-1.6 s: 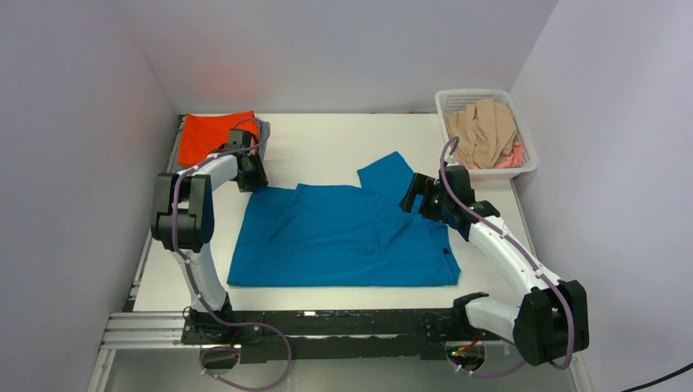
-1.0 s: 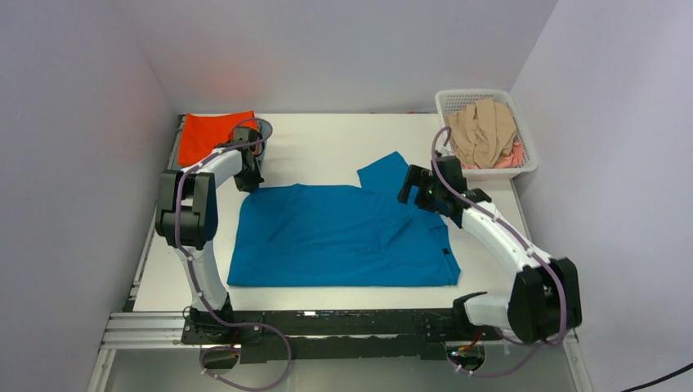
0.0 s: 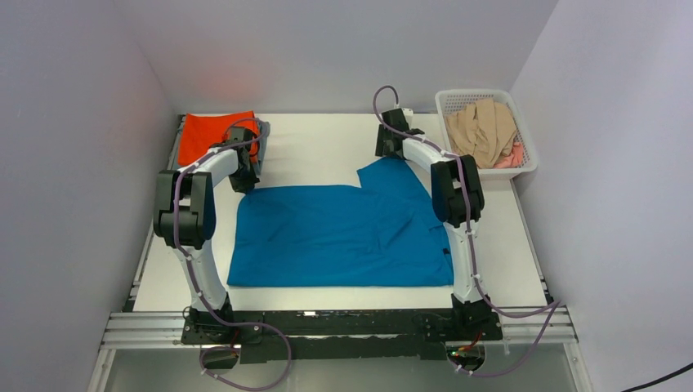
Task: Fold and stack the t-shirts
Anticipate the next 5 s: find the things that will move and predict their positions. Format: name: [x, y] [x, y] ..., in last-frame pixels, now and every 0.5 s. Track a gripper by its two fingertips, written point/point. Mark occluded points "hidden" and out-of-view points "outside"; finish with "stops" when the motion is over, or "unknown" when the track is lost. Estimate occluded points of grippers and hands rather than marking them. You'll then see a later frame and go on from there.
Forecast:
blue t-shirt: [346, 232] [346, 229] [345, 227] [343, 228] [342, 237] [341, 242] [341, 245] [341, 245] [339, 246] stops
robot's left gripper: [247, 192]/[247, 192] [247, 192]/[247, 192] [250, 183]/[250, 183] [249, 193]/[249, 193] [248, 214]/[248, 214] [236, 221]/[236, 221] [232, 228]/[240, 223] [220, 222]/[244, 203] [248, 233]/[273, 220] [233, 240]/[258, 224] [260, 200]/[288, 192]
robot's right gripper: [383, 155]/[404, 157] [394, 158]/[396, 158] [396, 156]/[397, 156] [392, 167]/[392, 167] [400, 191]/[401, 191] [411, 209]/[411, 209] [411, 219]/[414, 219] [401, 241]/[432, 245] [381, 218]/[410, 223] [385, 237]/[414, 244] [387, 239]/[415, 247]

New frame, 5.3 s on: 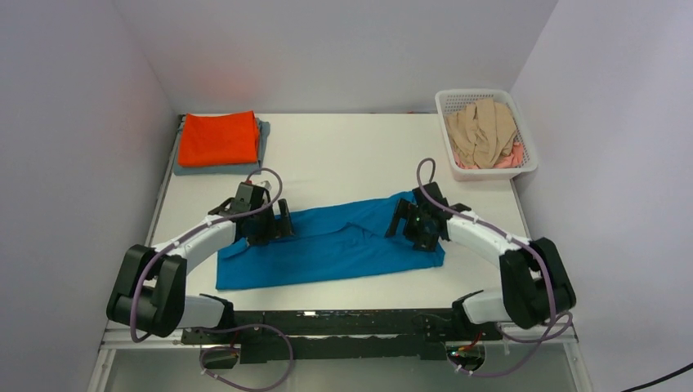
blue t-shirt: [334, 245] [339, 224] [344, 206] [348, 203] [348, 203] [348, 203] [348, 203] [345, 213] [348, 201] [349, 189] [349, 182]
robot's left gripper: [269, 241]/[296, 234] [297, 240]/[322, 231] [332, 256]/[357, 248] [336, 243]/[361, 242] [296, 264]/[322, 265] [305, 275]/[309, 275] [306, 277]/[306, 277] [296, 287]/[296, 287] [308, 269]/[308, 269] [315, 206]/[315, 206] [317, 180]/[317, 180]
robot's right gripper: [387, 234]/[413, 246] [378, 166]/[401, 179] [356, 125]/[375, 136] [361, 132]/[383, 139] [372, 191]/[399, 195] [366, 267]/[390, 269] [365, 282]/[374, 283] [372, 297]/[372, 297] [363, 277]/[363, 277] [368, 218]/[369, 218] [376, 195]/[376, 195]

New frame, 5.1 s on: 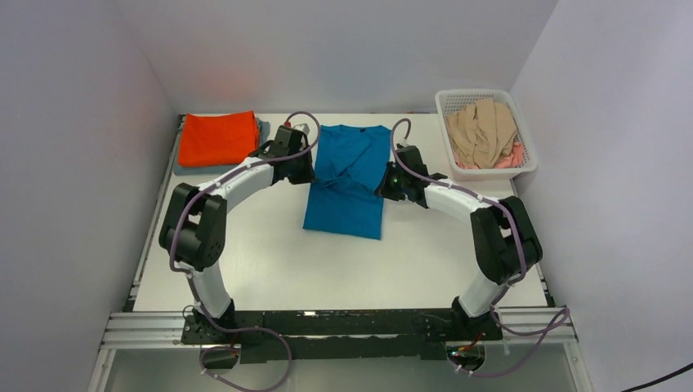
blue t-shirt: [349, 181] [349, 181] [349, 181] [349, 181] [349, 181] [349, 181] [349, 183] [348, 189] [341, 205] [337, 212] [340, 205]
robot's left gripper: [317, 180]/[317, 180] [308, 177]/[325, 175] [292, 200]/[317, 195] [299, 227]/[316, 221] [312, 223]/[312, 223] [312, 223]/[312, 223] [310, 225]/[310, 225] [310, 226]/[310, 226] [295, 249]/[295, 249] [288, 235]/[288, 235] [298, 187]/[298, 187]
robot's right gripper: [376, 192]/[376, 192] [373, 185]/[386, 190] [370, 191]/[395, 200] [368, 224]/[392, 233] [365, 224]/[385, 232] [365, 226]/[377, 231] [365, 234]/[376, 237] [371, 244]/[372, 244] [371, 263]/[372, 263] [374, 248]/[374, 248] [385, 207]/[386, 207]

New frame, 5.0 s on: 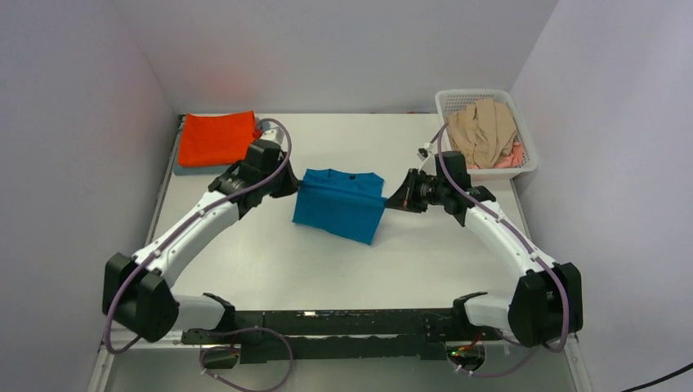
blue t-shirt: [340, 205] [339, 200] [338, 199] [337, 198] [337, 198] [339, 195] [342, 196] [342, 196] [353, 196] [348, 195] [313, 178]
robot's left gripper: [299, 184]/[299, 184] [303, 170]/[303, 170] [305, 170]/[305, 170] [293, 167]/[318, 160] [312, 176]/[333, 169] [313, 175]/[334, 167] [298, 169]/[322, 164] [298, 193]/[317, 190] [322, 193]/[333, 192] [332, 191]/[332, 191] [286, 159]/[286, 159]
robot's right gripper: [386, 204]/[386, 204] [385, 186]/[385, 186] [381, 183]/[383, 184] [372, 169]/[392, 179] [349, 173]/[364, 184] [355, 172]/[372, 184] [373, 164]/[395, 174] [395, 175]/[421, 185] [408, 180]/[435, 189] [415, 182]/[443, 191] [418, 182]/[447, 191]

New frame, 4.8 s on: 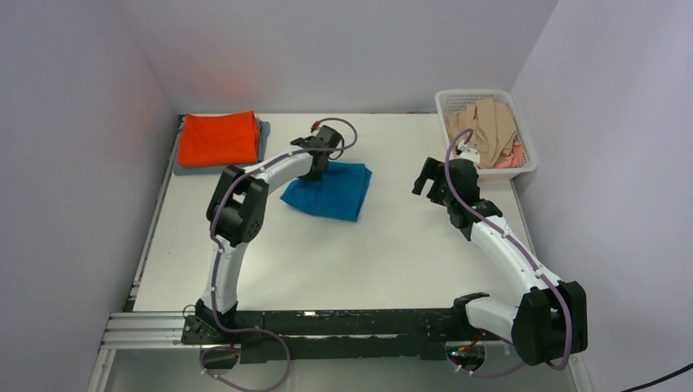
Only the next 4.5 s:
blue t-shirt: [329, 191] [286, 157] [267, 143] [248, 128] [236, 123] [232, 126] [228, 129] [224, 132] stops
robot's left gripper: [304, 178]/[304, 178] [268, 135]/[268, 135] [245, 110]/[245, 110] [240, 102]/[240, 102] [226, 96]/[226, 96] [208, 110]/[208, 110] [198, 115]/[198, 115] [176, 126]/[205, 121] [196, 128]/[225, 117] [254, 190]/[281, 187]
robot's right gripper: [417, 181]/[446, 191] [420, 183]/[450, 193] [423, 185]/[452, 195] [423, 186]/[453, 195] [423, 186]/[453, 195] [424, 187]/[454, 196] [424, 190]/[454, 199] [424, 189]/[454, 199] [429, 184]/[459, 195] [433, 189]/[463, 201]

